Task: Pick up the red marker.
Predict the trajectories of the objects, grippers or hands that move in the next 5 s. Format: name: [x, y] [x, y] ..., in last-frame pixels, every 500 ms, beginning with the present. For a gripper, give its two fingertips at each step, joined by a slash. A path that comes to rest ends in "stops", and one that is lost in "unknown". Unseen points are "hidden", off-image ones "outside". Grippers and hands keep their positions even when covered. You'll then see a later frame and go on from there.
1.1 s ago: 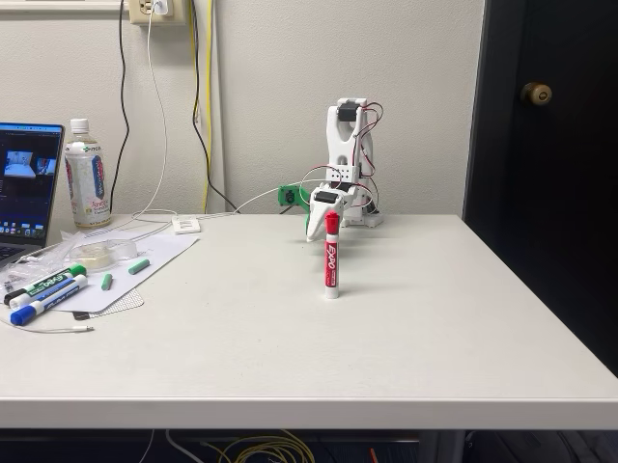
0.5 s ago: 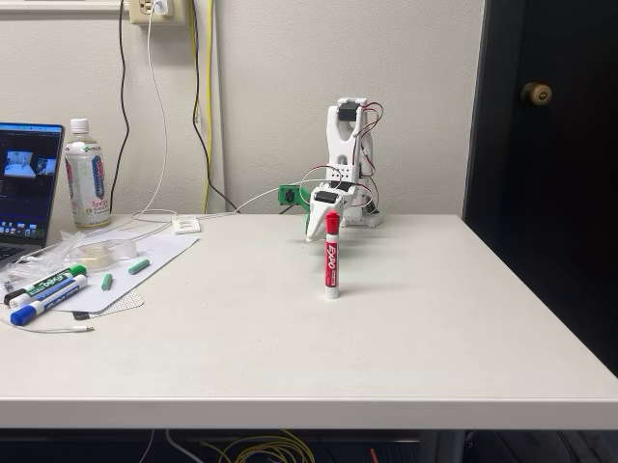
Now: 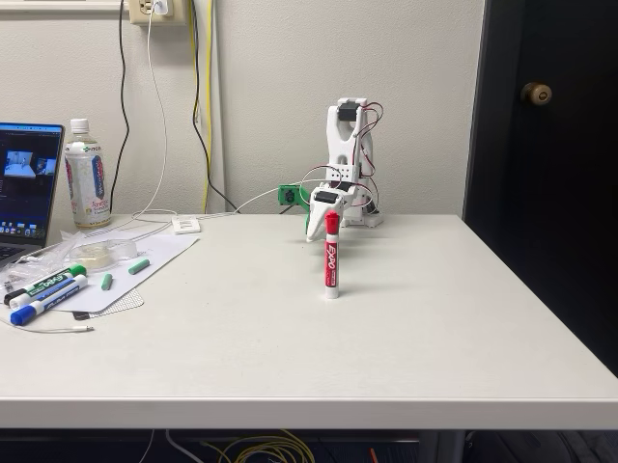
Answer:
white robot gripper: [309, 241]/[309, 237] [311, 219]/[311, 215] [311, 175]/[314, 172] [317, 164]/[321, 162] [322, 190]/[329, 189] [325, 211]/[336, 211] [325, 224]/[340, 224] [324, 234]/[342, 236] [323, 244]/[342, 246] [319, 251]/[341, 253] [317, 256]/[344, 257]

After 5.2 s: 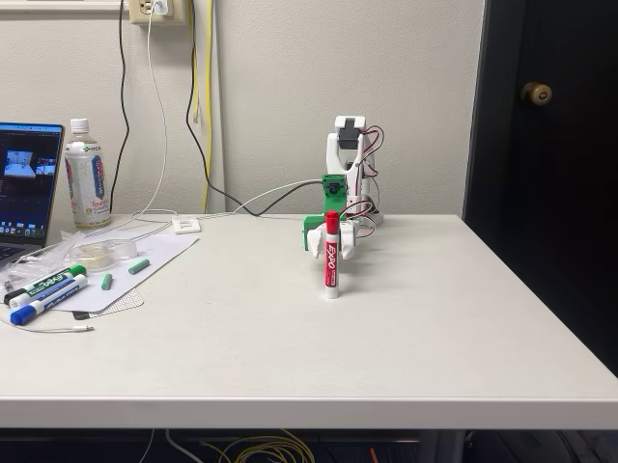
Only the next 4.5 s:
red Expo marker: [332, 255] [331, 255] [327, 254] [325, 253] [325, 251] [322, 200] [327, 165] [327, 152] [346, 144] [363, 135]
white robot gripper: [316, 258]/[345, 258] [316, 259]/[339, 261] [316, 260]/[334, 261] [316, 260]/[333, 260] [317, 258]/[332, 255] [318, 213]/[331, 207] [323, 176]/[330, 167] [324, 161]/[327, 151] [346, 153]/[347, 142] [365, 144]/[365, 134]

